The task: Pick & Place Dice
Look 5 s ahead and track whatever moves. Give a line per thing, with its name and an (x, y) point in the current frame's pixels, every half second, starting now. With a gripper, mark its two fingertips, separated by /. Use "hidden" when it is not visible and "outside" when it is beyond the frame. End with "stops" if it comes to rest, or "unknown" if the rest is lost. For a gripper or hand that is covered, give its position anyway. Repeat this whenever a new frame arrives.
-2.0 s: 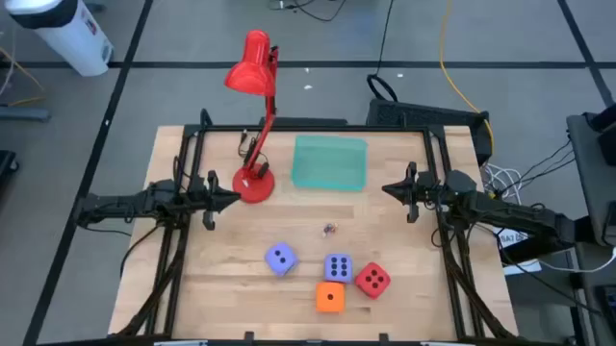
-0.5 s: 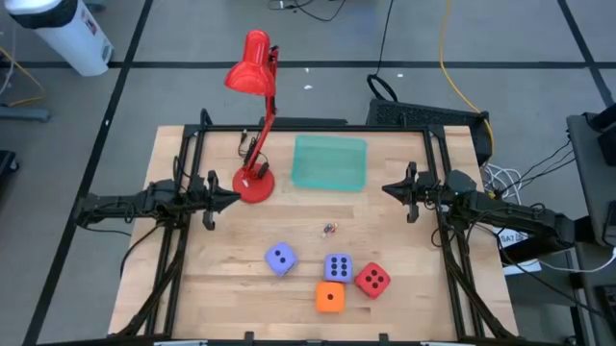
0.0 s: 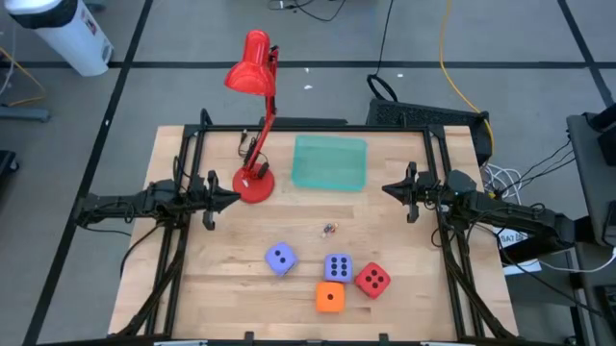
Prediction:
robot's left gripper: (241, 195)/(241, 197) (241, 195)/(241, 197) (241, 195)/(241, 197) (241, 195)/(241, 197) (241, 195)/(241, 197) (241, 195)/(241, 197) (241, 195)/(241, 197) (239, 191)/(239, 193) (230, 166)/(231, 168) (234, 174)/(235, 176) (239, 178)/(239, 180)

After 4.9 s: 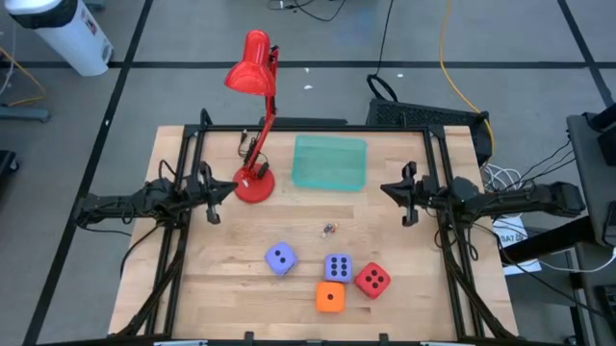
robot's left gripper: (238, 183)/(238, 185) (249, 192)/(249, 192) stops
robot's right gripper: (381, 187)/(381, 187) (377, 196)/(377, 196) (378, 208)/(377, 207) (374, 212)/(374, 211) (349, 221)/(350, 218) (347, 226)/(355, 209) (356, 247)/(359, 226) (371, 265)/(371, 245) (368, 278)/(363, 250) (368, 288)/(362, 259) (377, 300)/(366, 272)

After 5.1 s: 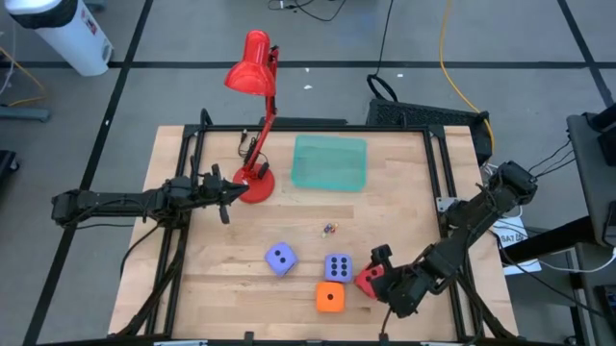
red die: (372, 280) (372, 280) (370, 278) (366, 277) (363, 282) (380, 252) (368, 260) stops
robot's right gripper: (378, 299)/(367, 271) (383, 294)/(372, 267) (381, 289)/(366, 265) (376, 289)/(362, 265) (376, 290)/(365, 265) (395, 269)/(393, 244) (394, 265)/(391, 238) (372, 268)/(365, 240) (372, 273)/(365, 247) (370, 281)/(358, 255) (374, 274)/(361, 249)

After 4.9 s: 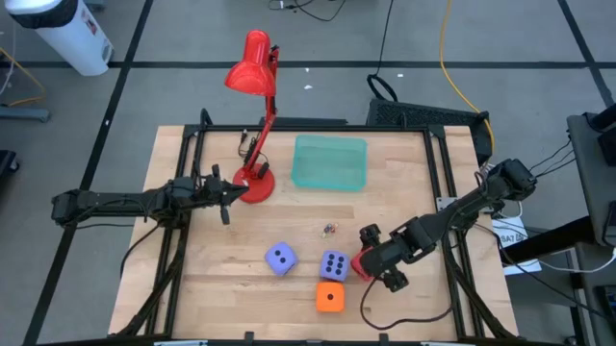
red die: (368, 263) (368, 264) (367, 262) (365, 267) (364, 271) (364, 257) (361, 241) (359, 236) (356, 214) (352, 179) (347, 162)
robot's right gripper: (375, 276)/(363, 251) (376, 275)/(363, 250) (374, 277)/(362, 253) (379, 278)/(368, 254) (384, 277)/(378, 252) (378, 260)/(378, 236) (374, 242)/(379, 219) (369, 243)/(373, 221) (353, 227)/(357, 203) (345, 170)/(354, 146) (340, 172)/(345, 150)

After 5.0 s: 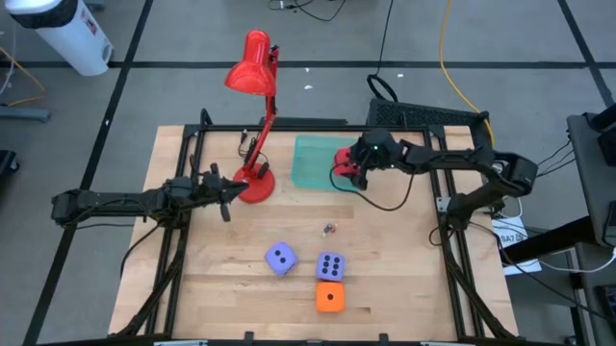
robot's left gripper: (249, 185)/(250, 186) (268, 181)/(268, 182) (315, 167)/(315, 167) (344, 165)/(344, 165) (341, 167)/(341, 167) (340, 169)/(340, 169) (340, 171)/(340, 171) (337, 170)/(337, 170) (325, 164)/(325, 164) (274, 177)/(274, 177) (258, 194)/(258, 195)
robot's right gripper: (340, 172)/(345, 150) (336, 173)/(339, 150) (336, 175)/(338, 153) (337, 176)/(339, 154) (338, 179)/(339, 157) (336, 179)/(336, 156) (336, 179)/(335, 156) (333, 175)/(334, 152) (340, 168)/(343, 146) (356, 173)/(357, 155) (367, 174)/(367, 173)

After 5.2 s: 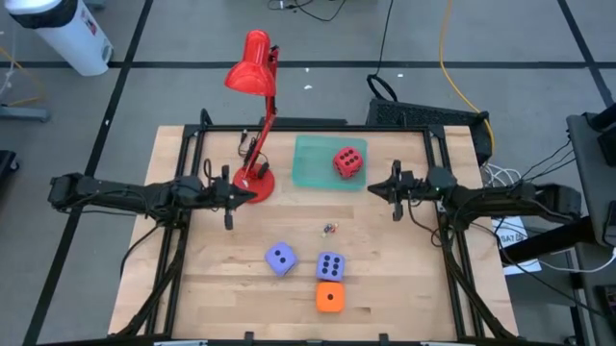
purple die: (330, 266) (330, 266) (330, 266) (330, 266) (330, 266) (330, 266) (329, 266) (327, 265) (318, 248) (310, 248) (309, 248)
robot's left gripper: (258, 195)/(258, 195) (258, 200)/(258, 201) (256, 202)/(256, 202) (252, 208)/(252, 209) (255, 205)/(255, 206) (255, 207)/(255, 208) (255, 207)/(255, 207) (255, 206)/(255, 207) (255, 206)/(255, 208) (255, 205)/(255, 207) (254, 199)/(255, 200)
robot's right gripper: (367, 188)/(367, 187) (367, 187)/(367, 187) (367, 188)/(367, 187) (367, 188)/(367, 188) (363, 197)/(363, 197) (349, 223)/(349, 223) (335, 263)/(335, 263) (331, 259)/(331, 259) (325, 226)/(325, 226) (321, 234)/(321, 234) (306, 263)/(306, 263)

